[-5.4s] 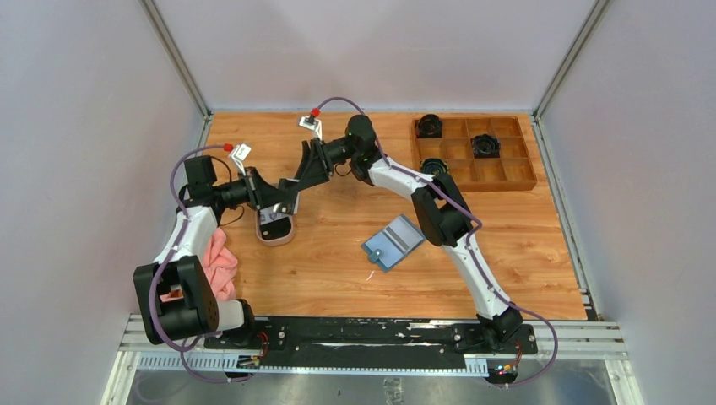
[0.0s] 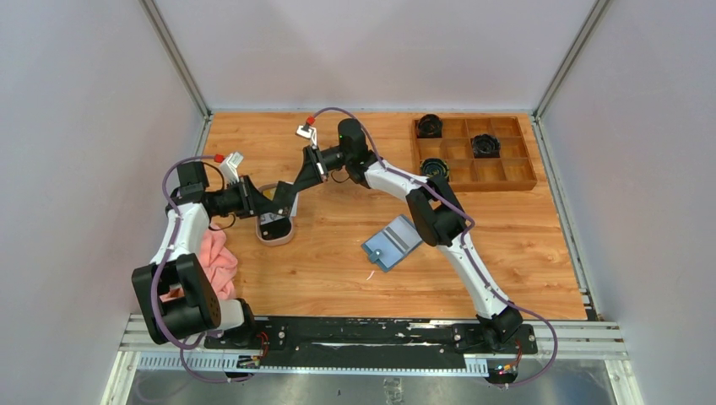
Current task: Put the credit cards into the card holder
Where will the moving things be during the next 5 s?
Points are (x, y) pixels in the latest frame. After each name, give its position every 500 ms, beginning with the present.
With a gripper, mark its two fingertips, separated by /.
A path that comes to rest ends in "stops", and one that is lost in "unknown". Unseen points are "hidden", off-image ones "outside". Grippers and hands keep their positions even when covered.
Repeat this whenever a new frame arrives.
black credit card: (284, 199) (289, 199) (293, 200) (298, 200) (303, 200) (307, 201) (312, 201) (316, 201) (321, 202) (326, 202) (330, 202)
robot's left gripper: (277, 206)/(278, 206) (276, 204)/(276, 204) (270, 207)/(270, 207) (265, 208)/(265, 208) (261, 205)/(261, 205) (263, 206)/(263, 206) (262, 197)/(262, 197) (265, 198)/(265, 198) (263, 199)/(263, 199) stops
robot's right gripper: (292, 191)/(292, 191) (290, 190)/(290, 190) (286, 195)/(286, 195) (284, 200)/(286, 198) (285, 201)/(286, 199) (285, 193)/(287, 200) (279, 200)/(282, 208) (278, 199)/(279, 202) stops

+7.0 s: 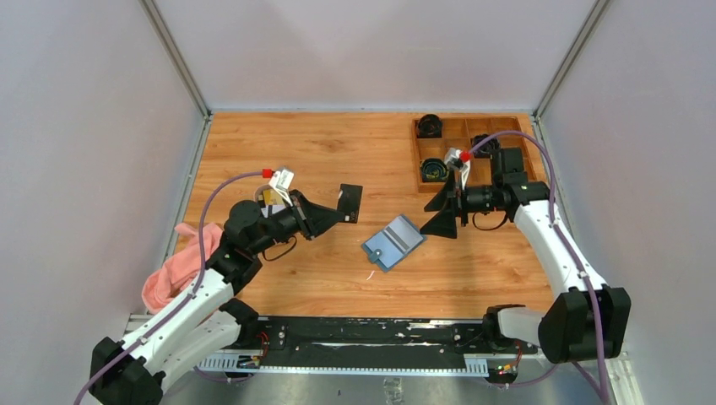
black credit card: (349, 204) (355, 204) (362, 207) (371, 212) (380, 217) (383, 224) (382, 234) (379, 242) (375, 245) (374, 249) (374, 251)
robot's left gripper: (344, 213)/(344, 213) (343, 212)/(343, 212) (371, 220)/(371, 220) (385, 221)/(385, 221) (385, 225)/(385, 225) (375, 239)/(375, 239) (381, 245)/(381, 245) (378, 249)/(378, 249) (374, 251)/(374, 251) (373, 257)/(373, 257) (374, 258)/(374, 258)
robot's right gripper: (420, 229)/(424, 209) (418, 232)/(417, 217) (403, 216)/(403, 207) (396, 209)/(396, 201) (396, 206)/(395, 199) (408, 212)/(414, 202) (413, 239)/(421, 231) (413, 240)/(421, 233) (410, 248)/(415, 244) stops

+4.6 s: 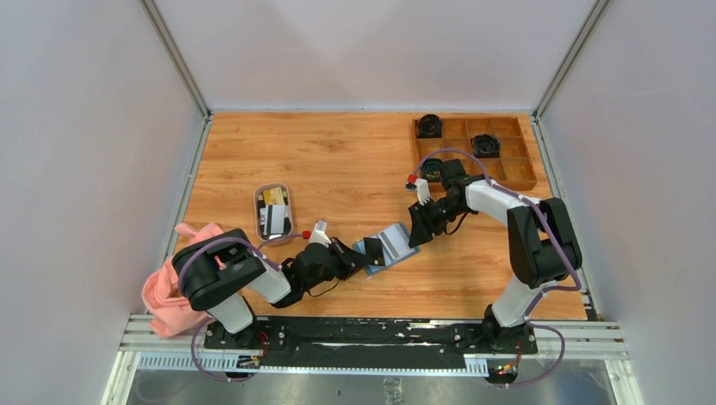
black credit card: (374, 251) (374, 252) (374, 248) (377, 248) (380, 248) (382, 247) (381, 246) (382, 244) stops
robot's left gripper: (373, 257)/(373, 257) (374, 258)/(374, 258) (374, 255)/(374, 255) (376, 259)/(376, 259) (379, 261)/(379, 261) (383, 254)/(383, 254) (381, 254)/(381, 254) (382, 251)/(382, 251) (389, 253)/(391, 250) (383, 257)/(389, 251) (380, 257)/(388, 252)

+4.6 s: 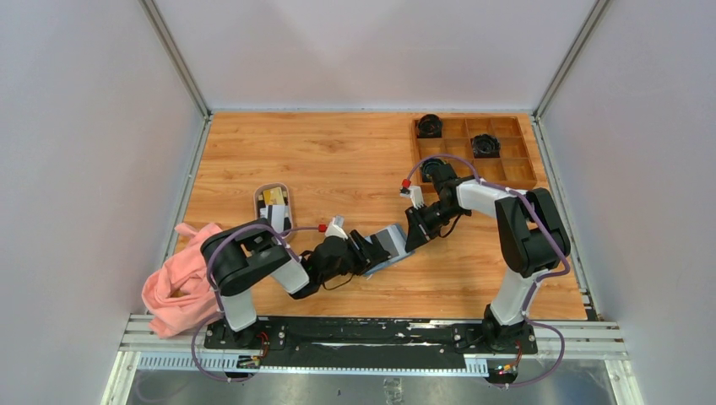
robot's left gripper: (382, 258)/(389, 252) (379, 256)/(387, 250) (385, 249)/(393, 246) (383, 247)/(393, 245) (375, 238)/(383, 237) (377, 238)/(378, 238) (385, 240)/(386, 240) (368, 222)/(373, 223) (302, 198)/(333, 206) (324, 230)/(348, 233) (264, 210)/(288, 209)
robot's right gripper: (406, 250)/(407, 249) (406, 250)/(407, 249) (406, 252)/(407, 251) (405, 251)/(408, 248) (407, 248)/(409, 246) (408, 247)/(409, 246) (409, 253)/(410, 251) (415, 236)/(419, 230) (407, 231)/(407, 220) (401, 239)/(401, 230) (400, 238)/(400, 229)

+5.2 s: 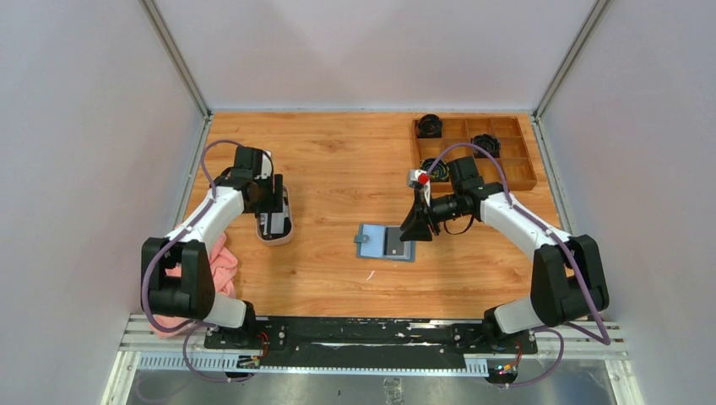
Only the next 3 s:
robot's left gripper: (258, 210)/(280, 209) (264, 214)/(285, 214) (261, 221)/(285, 220) (268, 221)/(287, 222) (268, 220)/(283, 220) (265, 220)/(282, 218) (272, 222)/(289, 219)

